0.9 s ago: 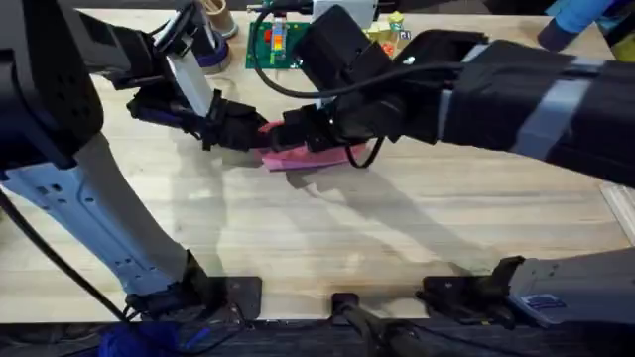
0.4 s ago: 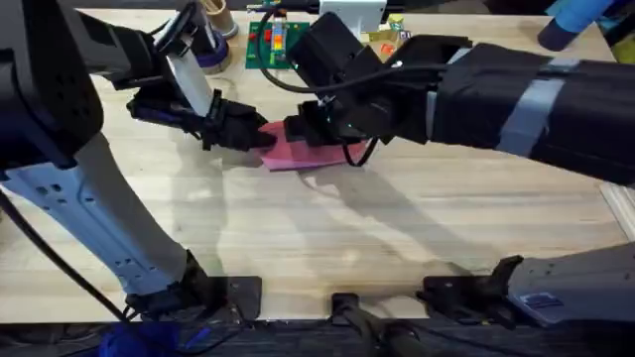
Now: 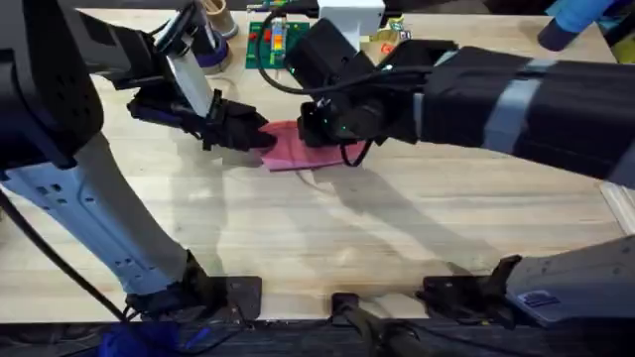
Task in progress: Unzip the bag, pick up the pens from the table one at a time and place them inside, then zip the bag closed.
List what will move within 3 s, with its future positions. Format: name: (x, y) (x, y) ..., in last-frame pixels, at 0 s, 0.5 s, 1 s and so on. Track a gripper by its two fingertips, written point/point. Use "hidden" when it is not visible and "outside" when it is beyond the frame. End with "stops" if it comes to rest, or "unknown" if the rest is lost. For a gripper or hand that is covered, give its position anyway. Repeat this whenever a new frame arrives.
robot's right gripper: (316, 130)/(322, 130) (319, 130)/(319, 130) (351, 119)/(351, 119) (382, 112)/(382, 112) (382, 129)/(382, 129) (381, 119)/(409, 120) (369, 114)/(420, 103)

